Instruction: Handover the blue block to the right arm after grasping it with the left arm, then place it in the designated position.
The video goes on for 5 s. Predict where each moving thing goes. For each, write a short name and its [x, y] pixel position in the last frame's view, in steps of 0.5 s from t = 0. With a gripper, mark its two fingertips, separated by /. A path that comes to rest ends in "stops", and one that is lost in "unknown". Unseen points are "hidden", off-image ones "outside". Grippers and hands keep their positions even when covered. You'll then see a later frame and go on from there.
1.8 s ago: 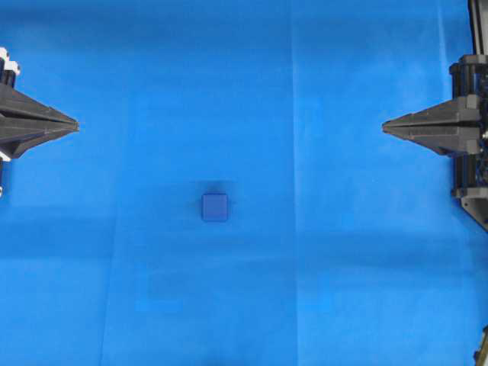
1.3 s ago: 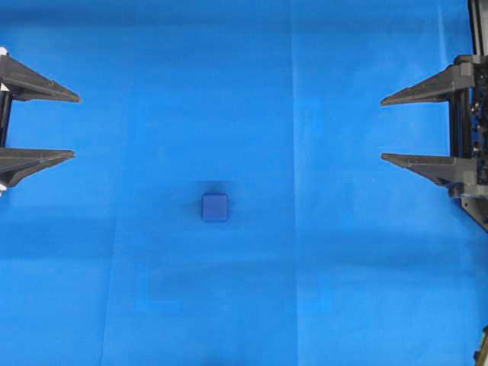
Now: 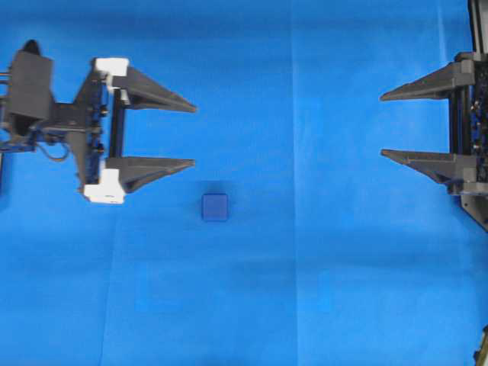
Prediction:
robot's left gripper: [197, 105]/[193, 173] [217, 107]/[215, 174] [226, 127]/[226, 189] [223, 150]/[224, 209] [226, 157]/[226, 217] [226, 157]/[226, 217] [226, 157]/[226, 217] [226, 157]/[227, 217] [232, 167]/[232, 227] [227, 189]/[229, 241] [226, 200]/[227, 249]
robot's right gripper: [387, 164]/[382, 95] [387, 164]/[382, 95] [387, 164]/[382, 95] [386, 165]/[382, 96] [385, 166]/[381, 97] [385, 165]/[381, 97] [386, 165]/[381, 97] [385, 166]/[381, 97] [384, 166]/[380, 97] [380, 167]/[376, 99] [377, 167]/[373, 100]

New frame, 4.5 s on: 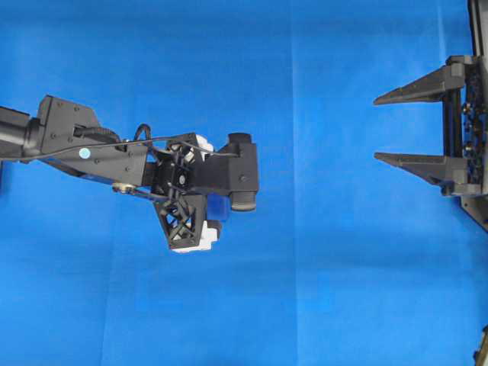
blue block: [215, 207] [215, 207] [215, 207] [215, 207] [216, 209] [217, 211] [216, 205] [215, 198] [214, 195] [215, 194] [216, 191]
robot's left gripper: [227, 189]/[229, 241] [226, 200]/[227, 249] [226, 202]/[227, 247] [226, 207]/[227, 234] [223, 210]/[224, 237] [230, 209]/[230, 240] [232, 197]/[230, 234] [230, 189]/[229, 227] [230, 188]/[229, 225] [232, 187]/[231, 225] [234, 184]/[231, 223]

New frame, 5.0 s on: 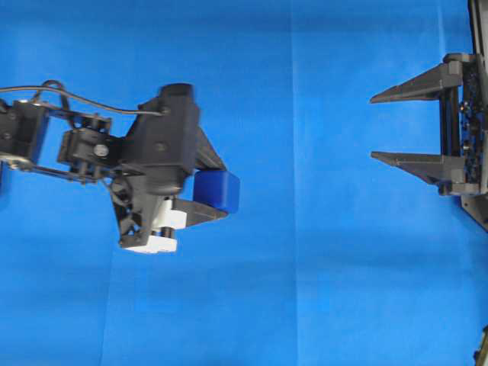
blue block: [216, 191] [214, 171] [210, 168] stops
robot's left gripper: [234, 183]/[231, 222] [231, 162]/[227, 201] [226, 158]/[221, 197] stops
robot's right gripper: [377, 166]/[372, 97] [376, 166]/[371, 98] [375, 167]/[371, 98] [376, 178]/[370, 105] [371, 184]/[371, 122] [371, 174]/[378, 135] [371, 172]/[380, 135] [371, 172]/[380, 136] [371, 175]/[380, 139] [357, 180]/[361, 145] [297, 189]/[288, 156]

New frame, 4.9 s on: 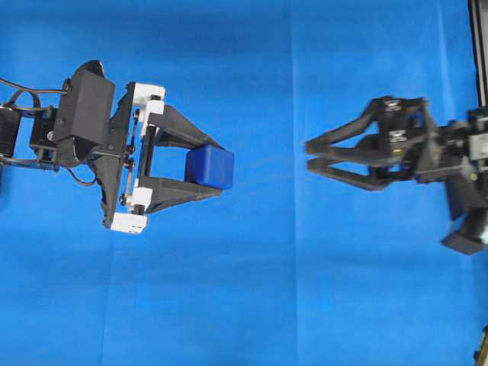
blue block: [210, 167] [210, 167] [210, 167] [211, 163] [211, 162] [212, 163] [238, 161] [280, 158] [313, 156] [321, 163] [328, 161]
robot's left gripper: [226, 157]/[222, 196] [226, 157]/[222, 196] [226, 157]/[221, 196] [226, 154]/[222, 193] [226, 152]/[222, 191] [229, 135]/[222, 205] [226, 134]/[218, 204] [206, 133]/[197, 202] [196, 132]/[187, 201] stops
robot's right gripper: [312, 187]/[306, 153] [248, 193]/[231, 161] [210, 200]/[187, 170] [207, 190]/[191, 171] [207, 185]/[194, 170] [207, 185]/[194, 171] [224, 185]/[212, 171] [289, 176]/[280, 161] [306, 178]/[298, 163] [315, 187]/[308, 154] [318, 188]/[313, 152]

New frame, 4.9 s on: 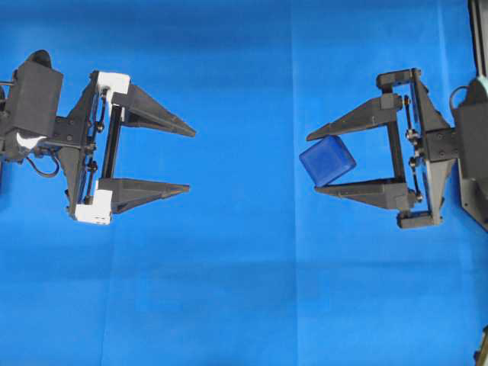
blue block: [328, 161] [328, 161] [328, 161] [328, 161] [329, 161] [332, 162] [337, 164] [340, 165] [330, 165] [289, 177] [249, 190]
robot's right gripper: [318, 188]/[312, 152] [318, 188]/[313, 152] [318, 188]/[313, 152] [318, 188]/[313, 152] [318, 188]/[313, 152] [322, 188]/[317, 153] [330, 190]/[327, 158] [330, 190]/[327, 158] [326, 192]/[323, 160] [283, 198]/[281, 170] [239, 214]/[239, 188]

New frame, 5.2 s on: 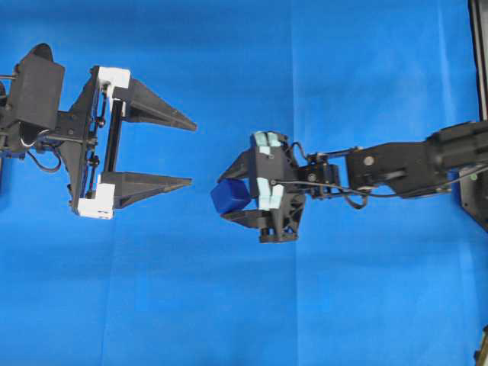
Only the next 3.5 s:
blue block: [231, 196] [219, 200] [214, 202] [212, 203] stops
robot's right gripper: [224, 217]/[225, 193] [210, 221]/[211, 198] [209, 222]/[211, 199] [205, 231]/[208, 192] [208, 230]/[212, 189] [230, 217]/[233, 170] [286, 194]/[286, 139] [307, 186]/[305, 130]

